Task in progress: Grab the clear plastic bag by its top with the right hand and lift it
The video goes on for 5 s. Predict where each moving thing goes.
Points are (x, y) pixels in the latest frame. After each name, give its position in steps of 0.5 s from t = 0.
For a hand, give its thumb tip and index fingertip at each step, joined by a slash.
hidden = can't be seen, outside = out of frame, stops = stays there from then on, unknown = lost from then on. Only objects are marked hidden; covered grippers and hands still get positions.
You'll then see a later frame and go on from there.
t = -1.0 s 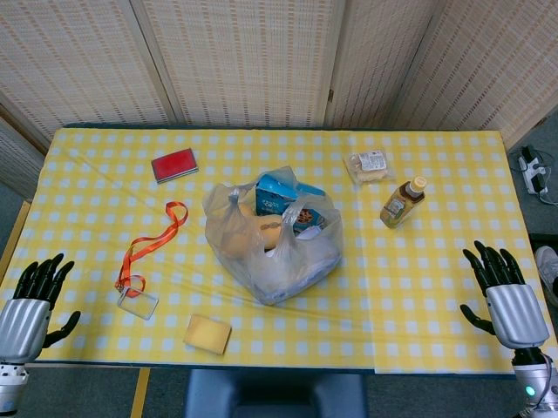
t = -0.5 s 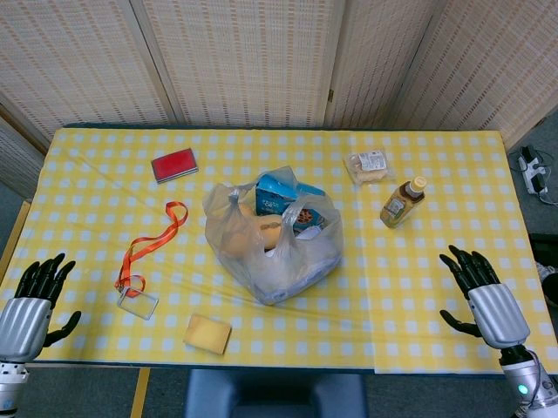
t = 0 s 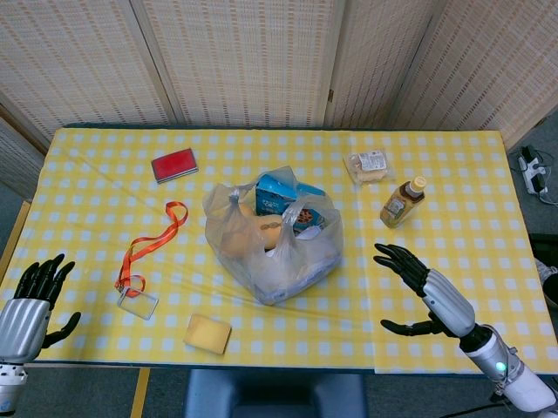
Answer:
left robot hand: (78, 313)/(73, 263) (76, 312)/(70, 262) (74, 312)/(67, 261) (71, 313)/(64, 261) (67, 313)/(58, 262) (67, 316)/(57, 265) (65, 317)/(55, 266) (65, 320)/(54, 267) (63, 320)/(51, 267) stops
right robot hand: (382, 322)/(374, 258) (344, 312)/(331, 240) (315, 298)/(298, 227) (292, 284)/(277, 217) (274, 274)/(258, 206) (267, 277)/(247, 210) (254, 275)/(237, 209) (234, 276)/(215, 210) (224, 275)/(205, 210) (209, 268)/(191, 202) (197, 257)/(180, 190)

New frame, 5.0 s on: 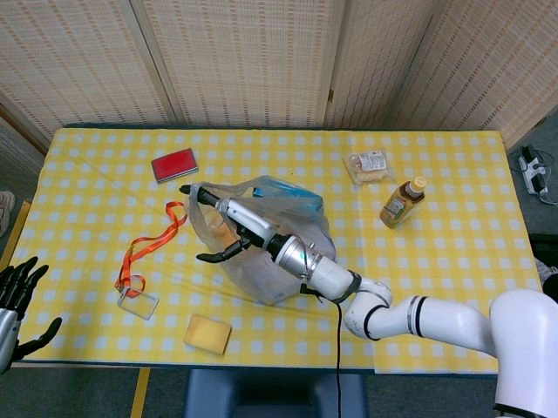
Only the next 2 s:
clear plastic bag of groceries: (266, 234) (262, 233) (254, 229) (252, 231) (258, 227)
right robot hand: (197, 257)/(180, 190) (183, 247)/(173, 188) (170, 231)/(159, 184) (184, 207)/(180, 200) (229, 175)/(230, 194)

